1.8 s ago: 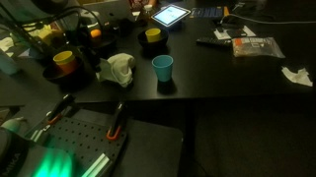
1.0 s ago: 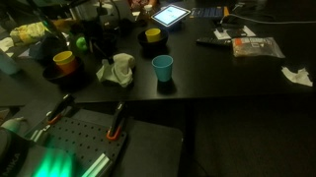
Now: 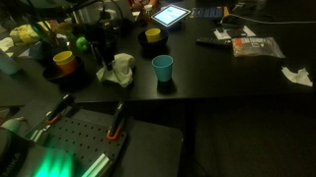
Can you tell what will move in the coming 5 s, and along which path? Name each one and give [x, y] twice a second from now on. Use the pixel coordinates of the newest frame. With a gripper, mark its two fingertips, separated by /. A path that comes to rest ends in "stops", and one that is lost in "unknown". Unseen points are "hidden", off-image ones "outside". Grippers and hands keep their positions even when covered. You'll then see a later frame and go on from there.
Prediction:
white cloth: [117, 69] [118, 70] [118, 69] [112, 61] [108, 53] [116, 49] [132, 48] [133, 45] [121, 41] [106, 37] [115, 36]
gripper: [111, 69]/[103, 67] [108, 70]/[107, 70] [105, 66]/[105, 66] [99, 51]/[98, 51] [98, 32]/[98, 32] [110, 24]/[110, 24] [138, 27]/[138, 27] [135, 31]/[135, 31] [108, 15]/[107, 15] outside [105, 3]/[104, 3]

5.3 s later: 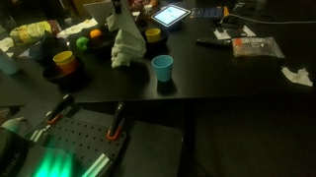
white cloth: [127, 40] [134, 48] [136, 55] [135, 61] stops
gripper: [119, 13]/[119, 13] [133, 29]/[132, 29] [143, 43]/[143, 43] [145, 46]/[140, 48] [130, 50]/[117, 53] [125, 56]/[108, 57] [126, 58]/[109, 59] [128, 56]/[111, 59] [129, 61]/[115, 64] [125, 63]/[121, 63] [124, 61]/[117, 61]

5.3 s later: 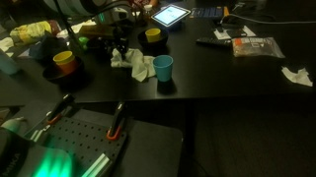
white cloth: [135, 63] [135, 63] [134, 63] [130, 63] [122, 59] [116, 53] [115, 40] [117, 33] [121, 36] [125, 44] [132, 52]
red toy strawberry: hidden hidden hidden hidden hidden hidden [90, 67] [91, 66] [94, 63] stops
gripper: [123, 59]/[112, 58] [122, 57]/[117, 57] [118, 61]/[117, 61] [110, 60]/[109, 59] [105, 43]/[105, 43] [102, 20]/[101, 19] outside outside outside [120, 27]/[120, 27] [146, 37]/[146, 37]

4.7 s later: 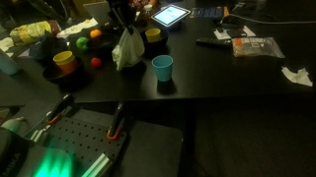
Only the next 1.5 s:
white cloth: [128, 50] [134, 55] [136, 59] [136, 59]
gripper: [133, 34]/[132, 34] [154, 41]/[153, 41] [147, 43]/[139, 44] [116, 45]/[103, 46]

